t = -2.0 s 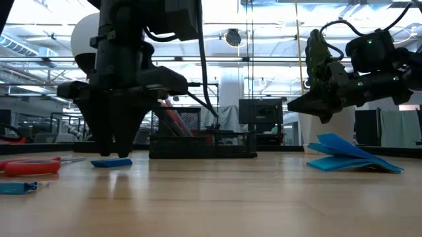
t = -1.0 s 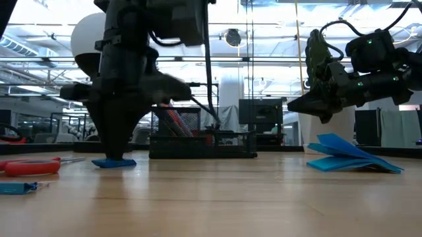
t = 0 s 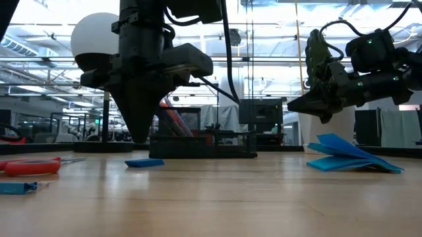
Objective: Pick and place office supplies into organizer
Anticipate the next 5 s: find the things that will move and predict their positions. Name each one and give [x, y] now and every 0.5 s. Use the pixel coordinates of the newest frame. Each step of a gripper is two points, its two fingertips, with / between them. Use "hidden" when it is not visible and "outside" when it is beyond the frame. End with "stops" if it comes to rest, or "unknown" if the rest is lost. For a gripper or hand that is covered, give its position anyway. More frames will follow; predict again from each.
blue eraser: [144, 163] [144, 163] [144, 163] [144, 161] [142, 159] [145, 152] [165, 123] [181, 100] [181, 101] [182, 101] [187, 100]
robot's left gripper: [139, 140]/[139, 140] [144, 139]/[154, 138] [144, 140]/[159, 138] [133, 167]/[147, 169] [136, 169]/[149, 171] [142, 167]/[143, 167] [178, 105]/[179, 105] [181, 104]/[183, 104] [178, 106]/[184, 105] [178, 106]/[184, 105] [181, 106]/[188, 104]

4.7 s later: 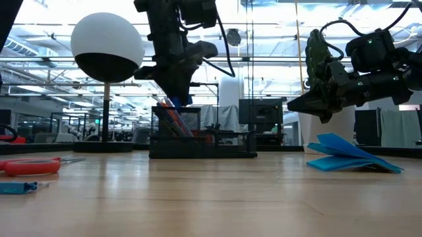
blue eraser: [182, 101] [190, 99] [192, 99] [178, 103] [168, 105] hidden hidden hidden hidden hidden hidden
black mesh desk organizer: [198, 137] [195, 137] [192, 137] [188, 137] stops
robot's left gripper: [179, 106]/[185, 105] [187, 105]/[193, 102] [170, 110]/[188, 104] [163, 109]/[180, 106] [158, 108]/[168, 107] [158, 115]/[168, 115] [164, 91]/[174, 88] [162, 50]/[174, 39] [121, 40]/[142, 28] [60, 99]/[96, 91] [27, 136]/[67, 132]

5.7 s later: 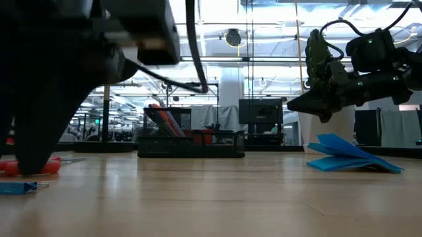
blue binder clip: [20, 188] [20, 188] [20, 188] [17, 190] [16, 190] [95, 143] [155, 123] [166, 119] [167, 122] hidden hidden
robot's left gripper: outside/[30, 166] [13, 185]/[53, 184] outside/[41, 186] [7, 198]/[19, 198] [8, 194]/[20, 193] [92, 142]/[101, 141] [159, 120]/[164, 119] [164, 118]/[167, 118] [167, 120]/[170, 120] [162, 121]/[176, 121] [144, 118]/[162, 118]

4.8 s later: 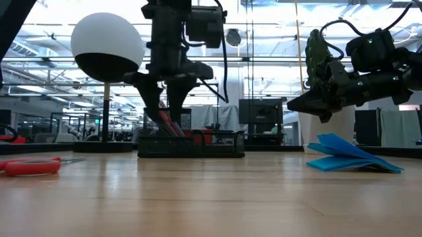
red-handled scissors: [34, 166] [34, 166] [34, 166] [32, 167] [33, 167] [37, 166] [39, 165] [52, 147] [98, 112] [145, 82] [178, 43]
robot's left gripper: [155, 120]/[173, 120] [127, 113]/[145, 113] [68, 103]/[99, 103] [27, 132]/[65, 133] [25, 172]/[63, 172] [52, 171]/[82, 173] [57, 175]/[64, 175] [72, 157]/[73, 157] [128, 105]/[129, 104] [167, 87]/[168, 87] [201, 17]/[202, 16]

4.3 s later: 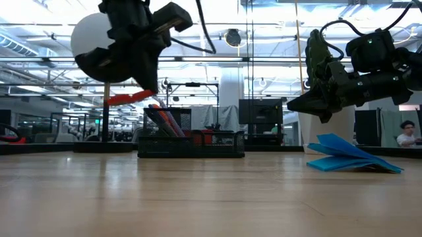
red-handled scissors: [132, 98] [165, 59] [198, 20] [203, 13] [201, 14] [192, 22] [193, 40] [191, 58] [181, 74] [170, 90] [173, 94]
black mesh desk organizer: [187, 137] [187, 137] [187, 137] [187, 137] [187, 137] [187, 137] [187, 137] [187, 137] [187, 137] [178, 137] [167, 137]
robot's left gripper: [152, 94]/[153, 93] [194, 50]/[195, 49] outside outside outside outside [189, 4]/[188, 4] [195, 19]/[195, 18] [181, 44]/[181, 43] [170, 62]/[169, 61] [175, 66]/[170, 56]

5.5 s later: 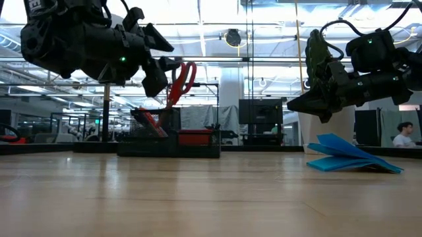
red-handled scissors: [177, 93] [175, 84] [173, 74] [173, 72] [174, 71] [174, 70] [174, 70] [173, 70] [169, 69] [167, 67] [166, 66]
black mesh desk organizer: [167, 137] [167, 137] [167, 137] [167, 137] [167, 137] [167, 137] [167, 137] [167, 137] [160, 137] [155, 137] [155, 137]
robot's left gripper: [180, 64]/[174, 49] [174, 45]/[167, 30] [173, 47]/[167, 32] [173, 46]/[167, 31] [174, 45]/[167, 30] [173, 45]/[166, 30] [173, 46]/[166, 31] [173, 45]/[166, 30] [174, 45]/[167, 29] [168, 24]/[161, 8] outside
robot's right gripper: [291, 108]/[291, 110] [291, 108]/[291, 109] [287, 90]/[287, 93] [251, 30]/[250, 34] [241, 12]/[241, 16] [217, 32]/[217, 35] [206, 31]/[211, 40] [182, 35]/[190, 45] [179, 53]/[180, 54] [181, 57]/[181, 57] [177, 51]/[178, 51]

